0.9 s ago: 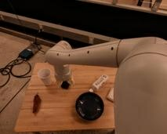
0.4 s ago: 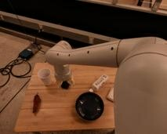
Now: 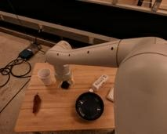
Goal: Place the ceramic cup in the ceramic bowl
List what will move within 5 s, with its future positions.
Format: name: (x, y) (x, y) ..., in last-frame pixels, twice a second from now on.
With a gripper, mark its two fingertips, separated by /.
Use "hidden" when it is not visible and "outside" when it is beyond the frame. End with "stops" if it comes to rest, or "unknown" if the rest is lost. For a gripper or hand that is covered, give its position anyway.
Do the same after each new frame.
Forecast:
translucent white cup: (45, 77) (45, 77) (45, 77) (45, 77) (45, 77) (45, 77) (45, 77) (46, 77) (47, 78) (55, 81) (73, 87)
robot's right gripper: (58, 88)/(75, 87) (58, 88)/(75, 87) (58, 88)/(75, 87) (58, 88)/(75, 87) (52, 83)/(68, 81) (47, 79)/(61, 77) (45, 76)/(58, 74) (47, 79)/(57, 77) (53, 78)/(54, 78) (61, 80)/(62, 80) (79, 87)/(81, 87)

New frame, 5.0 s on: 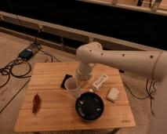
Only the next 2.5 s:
translucent white cup: (73, 87) (84, 97) (86, 99) (87, 99) (88, 99) (89, 100)
robot's right gripper: (79, 87)/(81, 87) (91, 98)/(92, 98) (92, 100)/(93, 100) (93, 101)/(94, 101) (89, 100)/(99, 101) (88, 100)/(100, 102)

